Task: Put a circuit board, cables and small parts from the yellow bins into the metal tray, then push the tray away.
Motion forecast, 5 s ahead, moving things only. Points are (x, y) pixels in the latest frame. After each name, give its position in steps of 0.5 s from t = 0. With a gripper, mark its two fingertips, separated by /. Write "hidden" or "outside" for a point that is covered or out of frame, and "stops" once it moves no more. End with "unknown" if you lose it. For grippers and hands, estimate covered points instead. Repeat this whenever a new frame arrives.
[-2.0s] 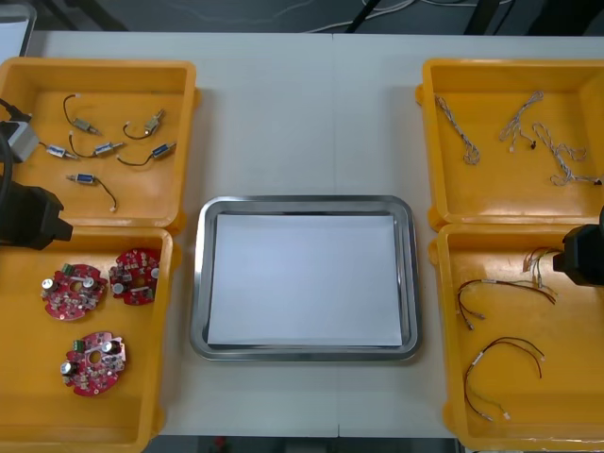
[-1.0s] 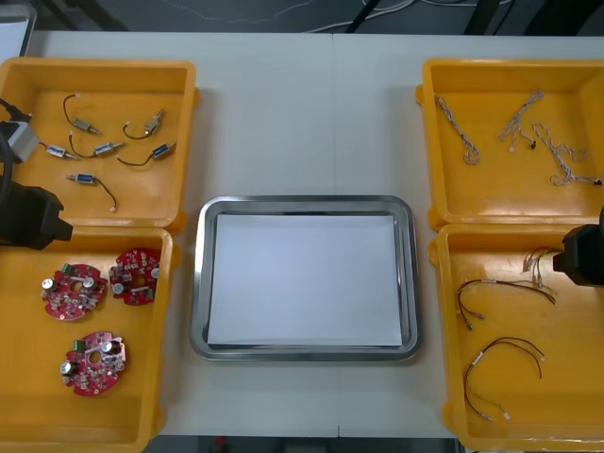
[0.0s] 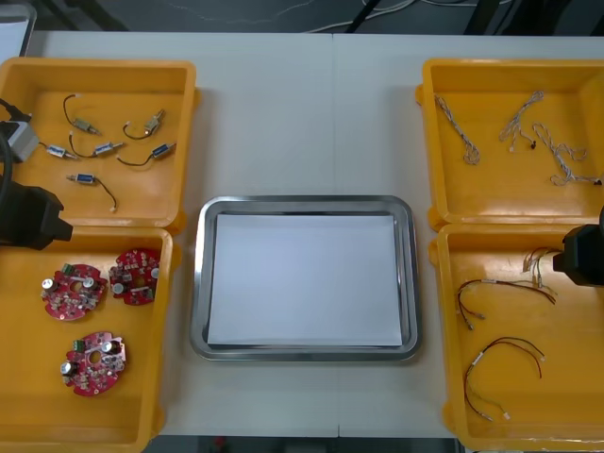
robot's left gripper: (68, 234)/(31, 233) (68, 234)/(31, 233) (68, 234)/(31, 233) (68, 234)/(31, 233) (68, 234)/(31, 233) (68, 240)/(31, 239) (72, 237)/(37, 236) (42, 274)/(4, 274) (39, 287)/outside (41, 300)/(2, 308) (49, 323)/(12, 332)
robot's right gripper: (556, 267)/(596, 270) (556, 267)/(596, 270) (556, 267)/(596, 270) (556, 267)/(596, 270) (556, 267)/(596, 270) (558, 278)/(597, 283) (566, 297)/outside (556, 307)/(587, 334) (535, 314)/(557, 346) (522, 319)/(540, 352) (515, 319)/(530, 351)

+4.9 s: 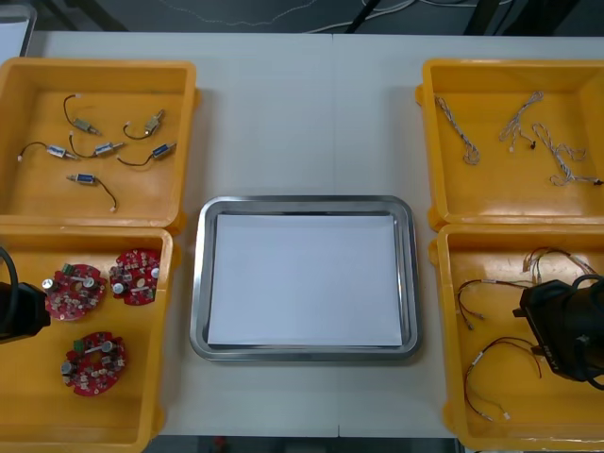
round red circuit board: (94, 363) (94, 363) (94, 363) (94, 363) (94, 363) (94, 363) (94, 363) (94, 363) (94, 364) (95, 357) (80, 334)
multicoloured wire harness: (494, 372) (494, 372) (494, 372) (495, 372) (500, 371) (519, 365) (538, 356) stops
robot's left gripper: (45, 321)/(8, 330) (64, 321)/(27, 329) (72, 319)/(36, 325) (86, 326)/(52, 334) (93, 329)/(60, 338) (94, 338)/(61, 347) (91, 345)/(64, 352) (88, 344)/(66, 350) (79, 348)/(75, 349) (84, 346)/(80, 347) (68, 309)/(65, 310)
robot's right gripper: (517, 316)/(533, 349) (501, 324)/(516, 355) (490, 322)/(504, 352) (498, 336)/(499, 336) (505, 338)/(505, 339) (537, 335)/(538, 335) (565, 329)/(565, 330) (564, 313)/(578, 339) (572, 319)/(596, 349) (543, 314)/(565, 344) (526, 314)/(547, 342)

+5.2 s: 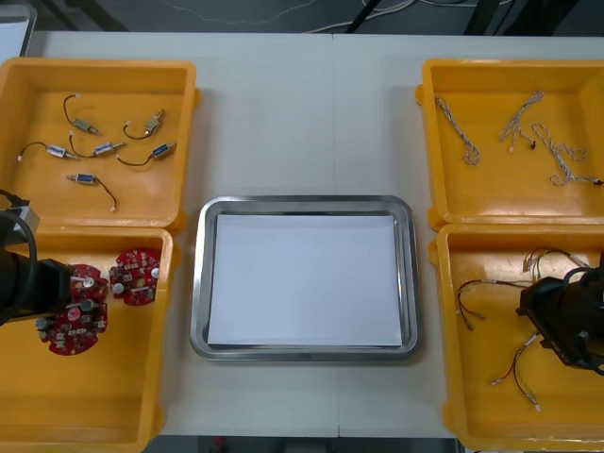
round red circuit board: (73, 323) (79, 274) (131, 271) (182, 271) (215, 277) (226, 290) (238, 298) (244, 303) stops
multicoloured wire harness: (536, 357) (536, 357) (536, 357) (535, 355) (531, 351) (535, 344) (549, 332) (560, 315) (563, 293) (557, 271) (562, 262)
robot's left gripper: (59, 302)/(55, 302) (66, 261)/(62, 261) (118, 247)/(114, 247) (172, 247)/(167, 247) (201, 258)/(197, 258) (212, 271)/(208, 271) (229, 276)/(225, 276) (237, 283)/(233, 283) (238, 285)/(234, 285) (244, 284)/(227, 282) (250, 281)/(220, 278)
robot's right gripper: (521, 314)/(541, 342) (515, 320)/(536, 347) (513, 325)/(534, 352) (511, 322)/(531, 349) (521, 333)/(522, 334) (527, 340)/(527, 341) (554, 334)/(554, 335) (564, 318)/(565, 319) (561, 290)/(562, 291) (551, 275)/(552, 275) (554, 267)/(555, 266)

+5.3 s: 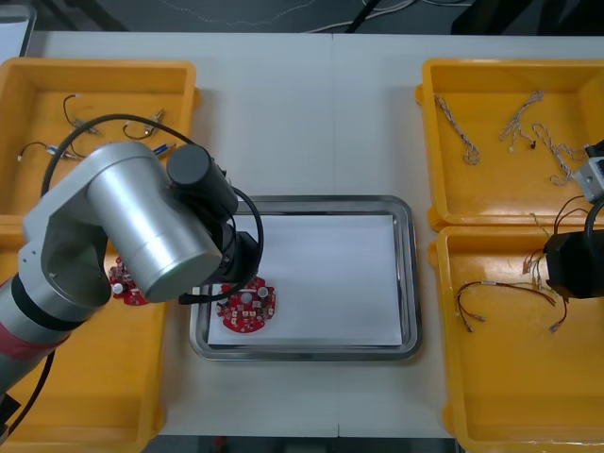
multicoloured wire harness: (564, 257) (504, 250) (425, 277) (377, 278) (349, 302) (341, 307) (341, 305) stops
robot's left gripper: (244, 268)/(211, 268) (197, 223)/(163, 228) (143, 197)/(108, 202) (91, 195)/(57, 205) (16, 160)/outside outside (24, 134)/outside (27, 149)/(0, 172) (17, 163)/outside (25, 150)/(9, 177) (48, 151)/(33, 177)
robot's right gripper: (553, 264)/(554, 264) (485, 259)/(486, 259) (420, 283)/(421, 282) (384, 293)/(384, 292) (352, 317)/(352, 316) (341, 326)/(341, 325) (342, 330)/(345, 306) (349, 333)/(353, 300) (346, 308)/(367, 279) (385, 282)/(417, 268) (455, 271)/(490, 264)

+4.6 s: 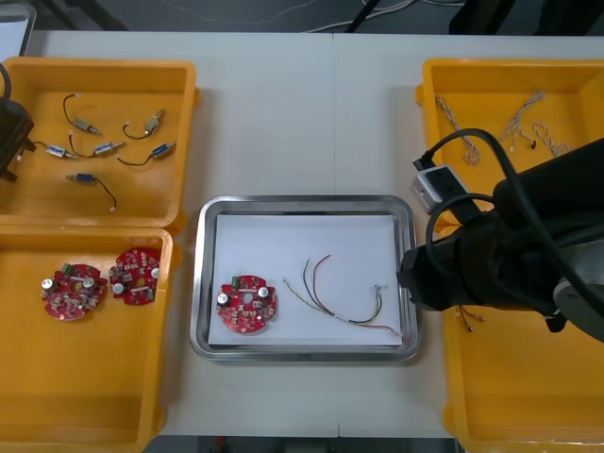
small blue solenoid with black lead: (92, 183) (92, 183) (92, 183) (92, 183) (92, 183) (92, 183) (92, 183) (89, 182) (85, 183) (79, 151) (92, 127)
robot's left gripper: (30, 150)/(14, 177) (52, 152)/(37, 178) (73, 152)/(57, 177) (77, 165)/(60, 188) (82, 162)/(66, 185) (91, 165)/(75, 188) (94, 170)/(79, 192) (88, 178)/(84, 184) (85, 184)/(80, 190) (79, 147)/(73, 155) (92, 110)/(85, 118)
robot's right gripper: (401, 281)/(434, 268) (465, 266)/(500, 259) (513, 236)/(550, 237) (532, 207)/(569, 212) (547, 182)/(584, 190) (542, 155)/(576, 163) (544, 140)/(577, 148) (544, 145)/(576, 153) (549, 151)/(579, 160) (551, 166)/(581, 174) (548, 169)/(578, 175)

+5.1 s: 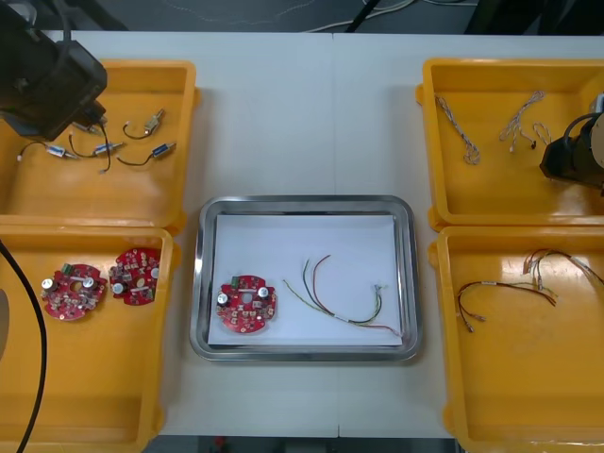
small blue solenoid with black lead: (95, 124) (142, 158) (182, 196) (206, 226) (219, 244) (232, 243) stops
white twisted cable bundle: (563, 159) (566, 158) (547, 150) (529, 159) (513, 174) stops
robot's left gripper: (100, 113)/(92, 121) (151, 147)/(142, 152) (196, 181)/(186, 185) (212, 231)/(202, 232) (231, 238)/(221, 239) (241, 241)/(232, 241) (242, 238)/(233, 239) (243, 238)/(233, 239) (253, 237)/(223, 239) (237, 240)/(205, 243) (218, 187)/(186, 197)
robot's right gripper: (548, 169)/(578, 176) (561, 172)/(562, 172) (557, 156)/(558, 156) (515, 164)/(516, 164) (508, 179)/(509, 179) (493, 170)/(522, 177) (497, 165)/(526, 171) (496, 166)/(525, 173) (492, 172)/(520, 179) (487, 168)/(515, 175) (486, 165)/(514, 173)

